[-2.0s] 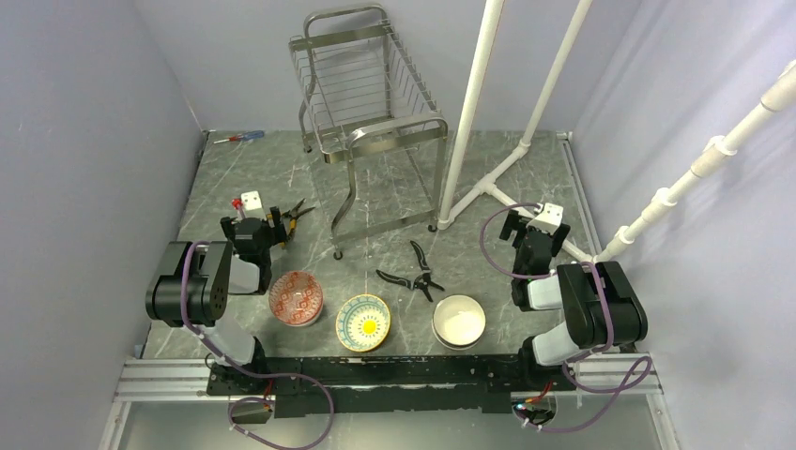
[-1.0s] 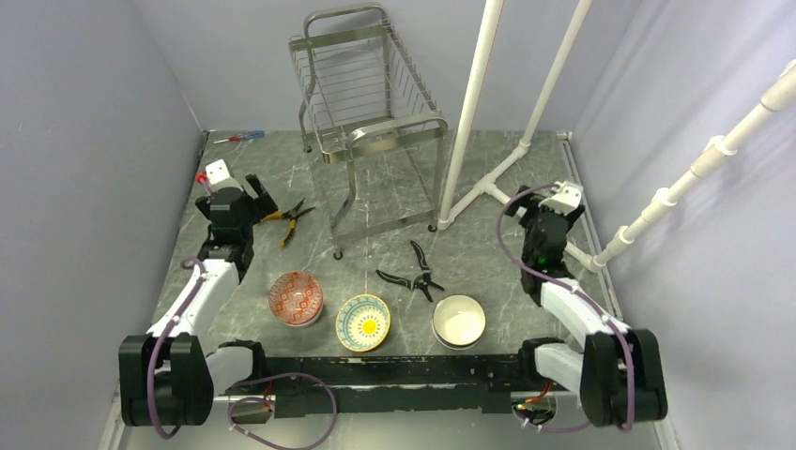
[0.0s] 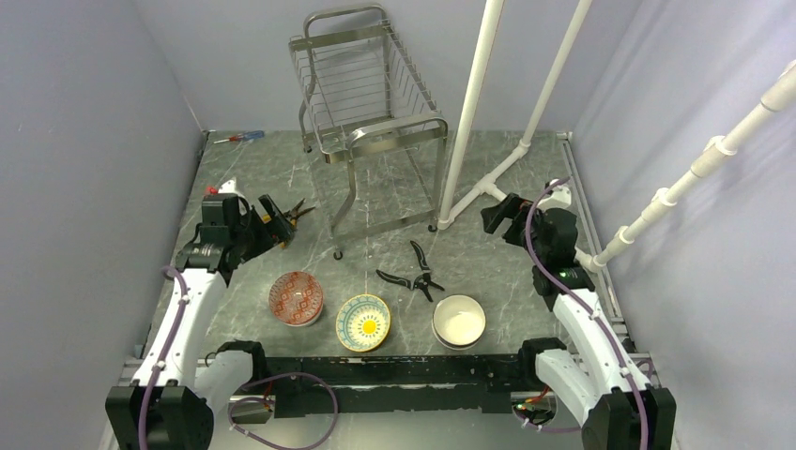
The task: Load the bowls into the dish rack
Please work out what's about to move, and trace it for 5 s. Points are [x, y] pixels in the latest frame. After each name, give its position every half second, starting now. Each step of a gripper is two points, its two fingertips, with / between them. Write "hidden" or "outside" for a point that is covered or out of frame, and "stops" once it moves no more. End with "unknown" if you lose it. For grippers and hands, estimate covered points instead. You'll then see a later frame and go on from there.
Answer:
robot's left gripper: [265, 245]/[294, 229] [303, 234]/[327, 227] [321, 195]/[343, 197] [326, 179]/[345, 182] [321, 160]/[334, 151] [325, 152]/[330, 137] [321, 140]/[323, 123] [325, 131]/[325, 116] [321, 135]/[322, 126] [318, 148]/[321, 133] [303, 166]/[315, 145]
robot's right gripper: [484, 210]/[514, 219] [436, 235]/[462, 232] [421, 234]/[445, 228] [418, 232]/[442, 224] [416, 228]/[439, 219] stops

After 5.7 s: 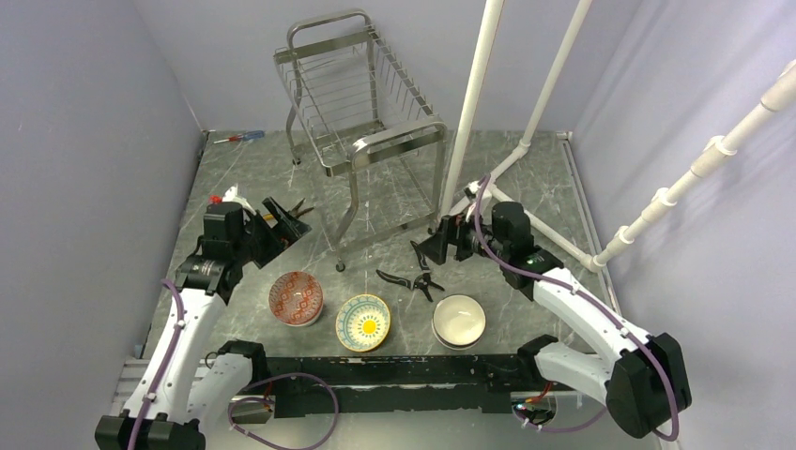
yellow and teal patterned bowl: [363, 322] [363, 322] [363, 322] [363, 322] [363, 322] [362, 320] [361, 314] [360, 309] [359, 305] [366, 287] [375, 267]
robot's left gripper: [284, 246]/[308, 228] [282, 250]/[306, 232] [279, 239]/[303, 224] [279, 242]/[304, 226] [278, 243]/[303, 227] [278, 247]/[303, 231] [285, 247]/[309, 232] [299, 250]/[321, 237] [312, 260]/[331, 253] [320, 261]/[336, 257] [342, 262]/[350, 256]
robot's right gripper: [417, 247]/[441, 238] [396, 287]/[419, 271] [377, 300]/[401, 280] [376, 303]/[394, 287] [375, 301]/[381, 294] [376, 300]/[377, 298] [375, 291]/[376, 290] [378, 279]/[379, 278] [374, 282]/[375, 281] [379, 265]/[380, 264] [396, 246]/[396, 245]

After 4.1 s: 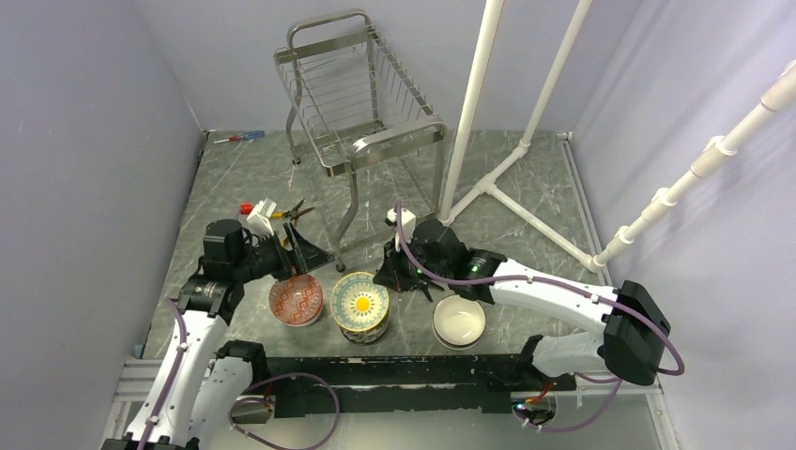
yellow and teal patterned bowl: [359, 302] [369, 282] [377, 264] [376, 264] [376, 264] [376, 261] [376, 260] [376, 260] [376, 256] [376, 252] [372, 248]
robot's left gripper: [314, 262]/[333, 256] [325, 261]/[338, 256] [353, 266]/[361, 261] [367, 273]/[374, 265] [371, 266]/[375, 262] [368, 266]/[373, 261] [368, 268]/[373, 262] [369, 267]/[373, 263] [367, 262]/[374, 259] [366, 256]/[374, 255] [362, 251]/[371, 251]
robot's right gripper: [374, 279]/[376, 278] [384, 257]/[385, 257] [395, 246]/[396, 245] [392, 245]/[393, 244] [392, 243]/[393, 243] [395, 240]/[396, 240] [395, 239]/[395, 239] [391, 239]/[398, 236] [386, 245]/[405, 237] [386, 251]/[395, 247] [384, 251]/[400, 243]

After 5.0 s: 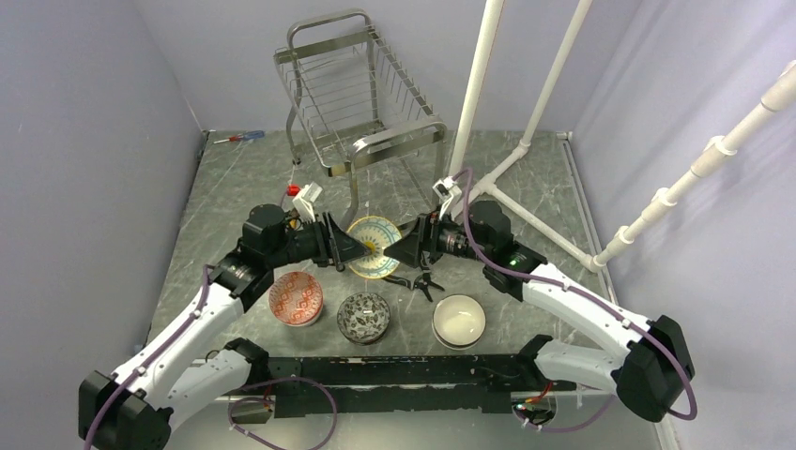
yellow and teal patterned bowl: [372, 247] [358, 233] [378, 259] [372, 302] [363, 319] [363, 319] [363, 319] [363, 319] [363, 319] [364, 317] [367, 306]
robot's left gripper: [361, 250]/[370, 250] [340, 235]/[353, 238] [356, 191]/[363, 194] [375, 148]/[382, 150] [332, 182]/[359, 185] [309, 241]/[339, 241] [312, 264]/[340, 261] [314, 262]/[342, 258] [311, 259]/[340, 257] [318, 264]/[344, 264] [332, 281]/[353, 281]
robot's right gripper: [385, 250]/[401, 241] [398, 239]/[416, 228] [411, 235]/[429, 227] [411, 231]/[430, 229] [411, 248]/[434, 246] [407, 275]/[430, 265] [393, 293]/[414, 276] [378, 303]/[393, 289] [378, 298]/[379, 297] [379, 295]/[379, 295] [384, 286]/[384, 285]

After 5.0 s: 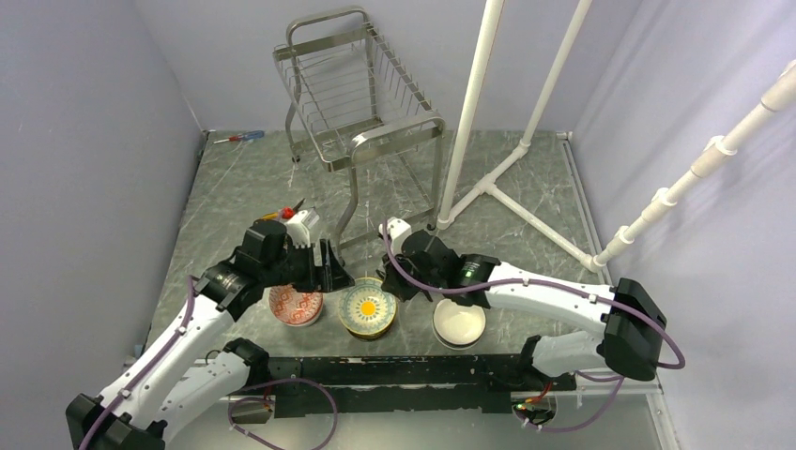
yellow and teal patterned bowl: [367, 306] [367, 306] [367, 302] [359, 293] [356, 267] [369, 274] [377, 272] [378, 271] [378, 268] [379, 264] [374, 256]
robot's left gripper: [332, 281]/[353, 281] [340, 289]/[354, 288] [348, 291]/[349, 291] [339, 286]/[339, 286] [336, 260]/[336, 260] [332, 252]/[356, 254] [355, 270]/[373, 268] [368, 268]/[380, 265] [366, 273]/[381, 268] [370, 271]/[379, 268] [368, 265]/[377, 261]
robot's right gripper: [384, 286]/[384, 285] [384, 285]/[384, 285] [383, 282]/[383, 281] [366, 279]/[389, 264] [369, 270]/[386, 262] [384, 268]/[384, 268] [393, 264]/[393, 264] [389, 264]/[389, 264] [389, 261]/[390, 260] [389, 259]/[392, 257] [385, 249]/[406, 241]

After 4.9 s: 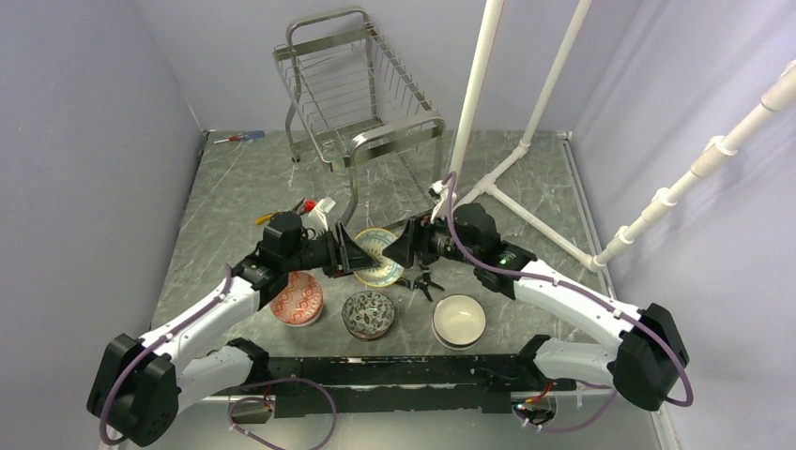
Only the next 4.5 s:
yellow and teal patterned bowl: [377, 257] [354, 248] [329, 232] [307, 195] [313, 184] [322, 177] [315, 180] [326, 188] [337, 190] [350, 196]
robot's left gripper: [369, 266]/[378, 262] [345, 257]/[353, 252] [326, 248]/[334, 242] [305, 208]/[312, 202] [309, 198]/[315, 194] [323, 188]/[329, 184] [308, 196]/[316, 193] [321, 201]/[329, 199] [325, 190]/[333, 191] [331, 191]/[339, 196]
robot's right gripper: [384, 251]/[404, 243] [392, 246]/[414, 240] [397, 243]/[419, 237] [402, 245]/[425, 239] [404, 249]/[427, 243] [404, 251]/[428, 245] [399, 253]/[422, 246] [395, 250]/[417, 242] [401, 249]/[424, 241] [402, 251]/[426, 244]

